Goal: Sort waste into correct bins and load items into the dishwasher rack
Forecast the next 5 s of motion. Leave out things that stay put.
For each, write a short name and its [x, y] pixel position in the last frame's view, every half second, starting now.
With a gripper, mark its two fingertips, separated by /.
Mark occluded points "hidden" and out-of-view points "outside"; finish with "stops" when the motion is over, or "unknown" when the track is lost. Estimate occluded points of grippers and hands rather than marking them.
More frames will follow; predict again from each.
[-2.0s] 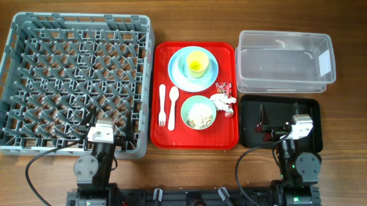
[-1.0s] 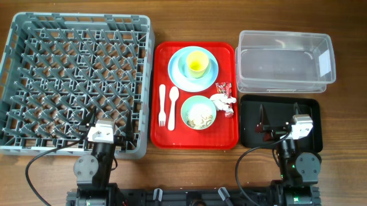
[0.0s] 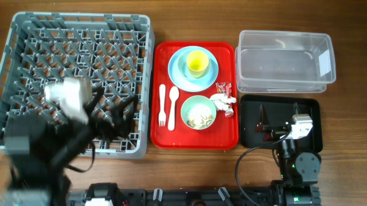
white plastic spoon: [173, 108] [173, 108] [173, 108] [174, 106] hidden hidden [140, 93] stops
white plastic fork: [162, 106] [162, 106] [162, 106] [162, 106] [162, 106] [162, 106] [162, 106] [162, 106] [162, 106] [171, 105] hidden
robot's left gripper: [103, 89]/[135, 96] [159, 98]/[159, 98] [170, 107]/[173, 107] [172, 107]/[175, 107] [167, 93]/[167, 93] [131, 87]/[133, 87] [130, 88]/[143, 88] [166, 101]/[173, 101] [159, 104]/[166, 103] [170, 106]/[174, 106] [165, 93]/[165, 93]

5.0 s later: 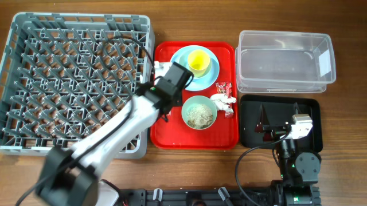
white plastic fork: hidden [142, 61] [142, 62] [142, 62] [142, 62] [141, 62] [140, 63] hidden [136, 80] stops
robot's left gripper: [165, 93]/[165, 93] [130, 86]/[132, 86] [120, 68]/[128, 66] [128, 58]/[136, 56] [134, 65]/[138, 64] [137, 66]/[143, 65] [132, 66]/[132, 66] [137, 80]/[137, 80] [128, 86]/[136, 85] [142, 78]/[149, 77] [142, 75]/[147, 75]

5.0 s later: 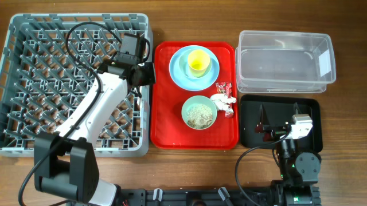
robot's left gripper: [142, 75]/[147, 75] [142, 79]/[147, 78] [143, 82]/[144, 82] [131, 80]/[151, 78] [71, 68]/[100, 51] stops
robot's right gripper: [263, 105]/[294, 104] [263, 105]/[294, 104] [263, 105]/[294, 104] [263, 105]/[294, 104] [263, 105]/[294, 104] [262, 105]/[293, 103] [275, 91]/[303, 93] [222, 98]/[228, 98] [179, 117]/[188, 114] [183, 119]/[186, 118] [183, 116]/[183, 116]

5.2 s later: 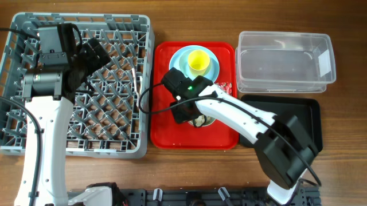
green bowl: [200, 110] [234, 110] [271, 109] [285, 113] [285, 110] [285, 106] [277, 103] [268, 108] [242, 114] [192, 118] [174, 122]
rice and food scraps: [201, 114] [237, 114] [276, 117] [286, 131] [286, 131] [286, 131] [286, 129] stops
robot's right gripper: [184, 115]/[185, 115] [221, 103]/[222, 103] [262, 106]/[262, 106] [288, 108]/[288, 108] [288, 107]/[288, 107] [291, 103]/[291, 103] [276, 102]/[276, 102] [277, 107]/[277, 107] [196, 119]/[196, 119] [167, 126]/[174, 123] [207, 94]/[220, 91]

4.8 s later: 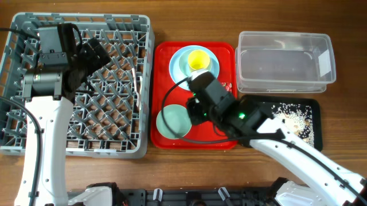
crumpled white napkin: hidden [221, 103] hidden hidden [219, 111] [220, 112] hidden [253, 72] stops
robot's right gripper: [188, 104]/[196, 101] [210, 95]/[221, 92] [208, 103]/[222, 99] [212, 116]/[221, 114] [206, 102]/[218, 100] [207, 107]/[207, 107] [251, 57]/[251, 57] [256, 55]/[278, 60] [253, 78]/[254, 78] [215, 105]/[218, 105] [213, 102]/[223, 100]

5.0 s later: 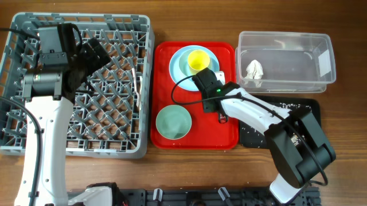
red wrapper: [222, 105] [214, 108] [222, 97] [251, 65] [274, 42] [276, 53] [278, 64] stops
robot's left gripper: [71, 68]/[99, 51] [71, 68]/[99, 51] [71, 68]/[99, 51] [71, 68]/[99, 51] [71, 68]/[99, 51] [71, 68]/[99, 51] [71, 68]/[99, 51] [71, 68]/[99, 51] [147, 60]/[163, 55] [202, 56]/[208, 57] [208, 57]/[212, 58]
robot's right gripper: [213, 102]/[223, 100] [203, 107]/[212, 106] [207, 114]/[217, 114] [213, 114]/[213, 114] [284, 55]/[285, 55] [279, 56]/[297, 65] [291, 37]/[320, 51] stops

